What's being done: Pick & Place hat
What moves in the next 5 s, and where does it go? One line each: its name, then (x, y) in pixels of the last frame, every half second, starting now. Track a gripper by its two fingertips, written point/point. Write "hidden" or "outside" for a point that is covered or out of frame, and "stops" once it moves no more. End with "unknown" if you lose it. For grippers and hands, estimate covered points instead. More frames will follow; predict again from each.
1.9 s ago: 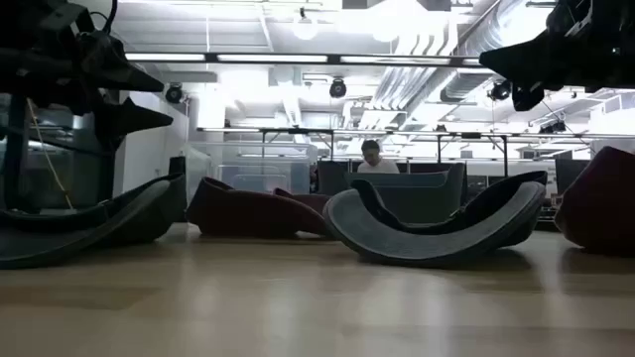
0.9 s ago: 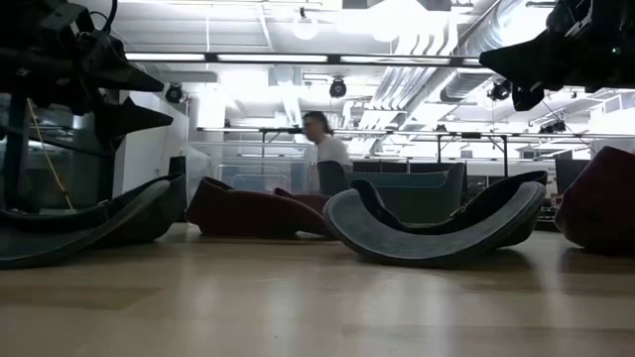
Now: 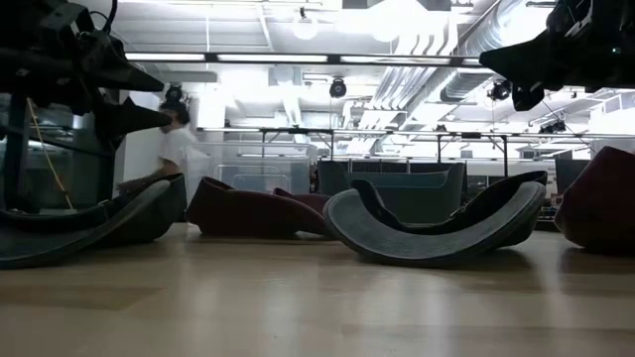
robot's left gripper: (172, 119)/(164, 90) (177, 93)/(167, 59) (174, 77)/(161, 38) (166, 109)/(172, 78) (152, 146)/(168, 124) (170, 158)/(199, 138) (156, 190)/(194, 172) (162, 186)/(200, 168) (160, 205)/(201, 194) (162, 203)/(180, 198) (171, 201)/(172, 200)

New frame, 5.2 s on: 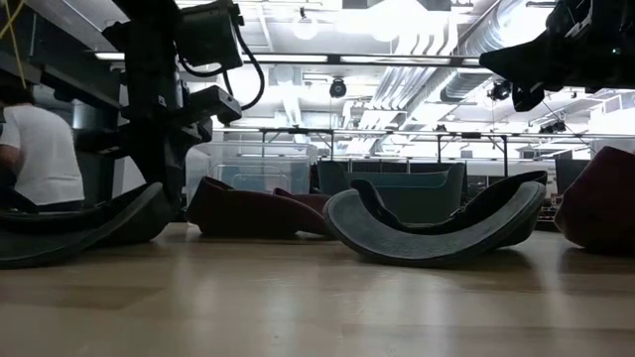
dark grey baseball cap: (80, 224) (87, 207) (119, 171) (130, 153) (135, 150) (147, 142) (169, 127) (200, 94) (201, 76) (206, 60) (208, 55)
robot's left gripper: (172, 200)/(172, 200) (181, 155)/(181, 155) (176, 103)/(176, 103) (171, 88)/(171, 88) (171, 88)/(171, 88) (169, 84)/(169, 84) (175, 77)/(175, 77) (204, 35)/(204, 35) (211, 23)/(211, 23) (216, 8)/(216, 8) (219, 2)/(219, 2)

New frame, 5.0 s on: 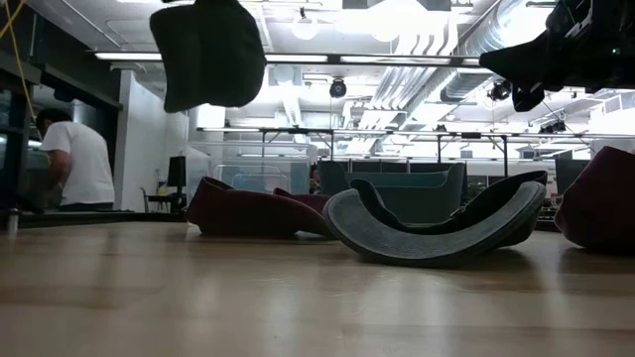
dark grey baseball cap: (208, 55) (214, 67) (238, 70) (242, 81) (243, 95) (245, 98) (252, 107) (254, 121) (257, 134) (262, 147) (268, 165)
robot's left gripper: (219, 3)/(219, 3) (226, 27)/(226, 27) (241, 27)/(241, 27) (248, 41)/(248, 41) (243, 53)/(243, 53) (245, 54)/(245, 54) (253, 65)/(253, 65) (258, 79)/(258, 79) (265, 92)/(265, 92) (268, 98)/(269, 102) (266, 94)/(271, 106)

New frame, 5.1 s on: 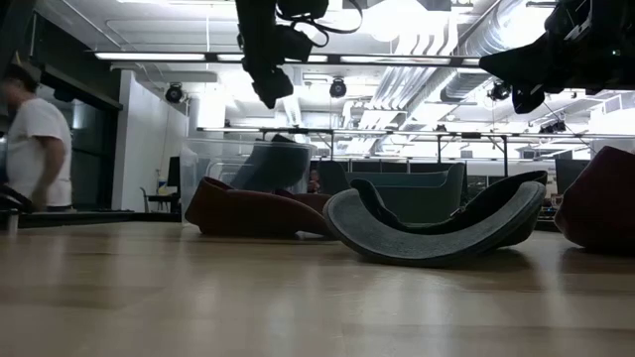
robot's left gripper: (266, 94)/(271, 106) (267, 103)/(277, 111) (277, 106)/(290, 108) (293, 100)/(306, 88) (292, 85)/(301, 64) (259, 75)/(263, 51) (287, 142)/(313, 124) (304, 176)/(330, 156) (306, 174)/(337, 148) (306, 234)/(353, 202) (325, 220)/(375, 175)

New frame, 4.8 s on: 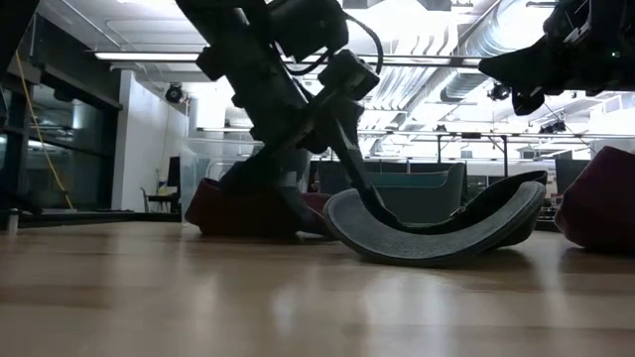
dark cap with grey brim: (437, 221) (437, 221) (437, 221) (437, 221) (437, 221) (437, 221) (439, 222) (443, 223) (438, 216) (418, 199) (389, 158)
robot's left gripper: (320, 224)/(368, 186) (324, 222)/(376, 178) (325, 222)/(377, 179) (329, 219)/(374, 182) (335, 240)/(376, 208) (339, 235)/(379, 202) (345, 230)/(372, 207) (361, 216)/(362, 215) (358, 211)/(358, 211) (326, 174)/(326, 174) (320, 139)/(320, 139)

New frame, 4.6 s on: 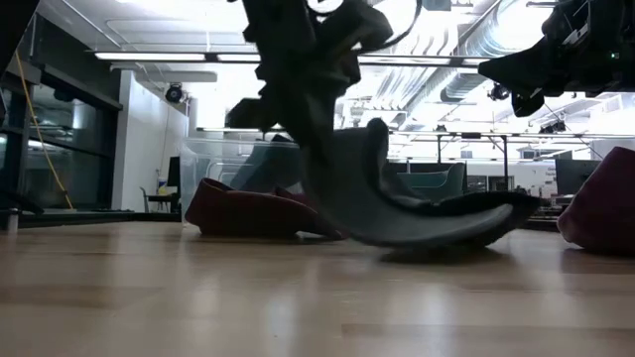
dark grey baseball cap: (269, 169) (269, 169) (269, 169) (269, 169) (269, 169) (269, 169) (269, 169) (269, 169) (268, 171) (264, 179) (259, 189)
dark cap with grey brim: (414, 195) (382, 148) (351, 101) (319, 54) (315, 66) (304, 76) (295, 86) (290, 102) (281, 123) (272, 137) (270, 139)
robot's left gripper: (329, 163)/(329, 163) (317, 131)/(317, 131) (283, 64)/(283, 64) (257, 22)/(257, 22) (261, 39)/(261, 39) (262, 54)/(262, 54) (246, 80)/(246, 80) (245, 90)/(245, 90) (235, 110)/(235, 110) (229, 120)/(229, 120) (226, 124)/(227, 121)

